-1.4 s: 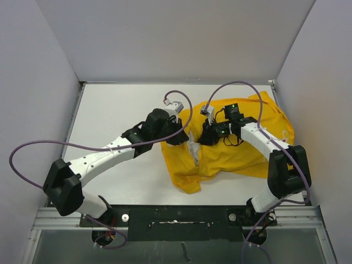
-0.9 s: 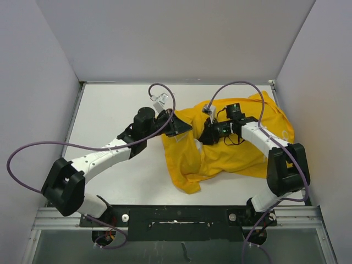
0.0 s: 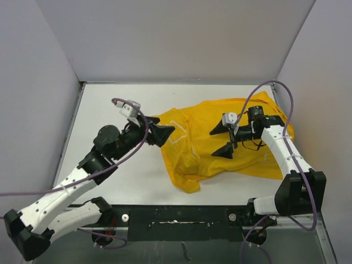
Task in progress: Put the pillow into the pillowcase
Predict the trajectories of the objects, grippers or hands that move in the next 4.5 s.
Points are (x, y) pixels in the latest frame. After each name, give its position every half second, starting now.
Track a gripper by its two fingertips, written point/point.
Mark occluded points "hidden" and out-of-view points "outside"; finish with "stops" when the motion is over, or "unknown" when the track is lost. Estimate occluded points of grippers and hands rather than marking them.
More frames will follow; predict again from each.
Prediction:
yellow Pikachu pillowcase: (225, 140) (225, 140) (227, 136) (216, 127) (202, 118) (187, 109) (183, 108) stops
robot's left gripper: (161, 119)/(176, 127) (180, 167)/(187, 188) (186, 148)/(192, 161) (181, 146)/(182, 148) (160, 115)/(162, 116) (134, 91)/(150, 87) (136, 88)/(147, 90) (131, 87)/(143, 94) (130, 91)/(142, 96) (127, 90)/(140, 96)
robot's right gripper: (211, 154)/(209, 134) (243, 153)/(246, 130) (276, 162)/(287, 144) (273, 141)/(273, 139) (276, 114)/(277, 112) (256, 100)/(273, 89) (262, 97)/(280, 87) (272, 78)/(293, 76) (271, 80)/(290, 81) (273, 81)/(293, 81)

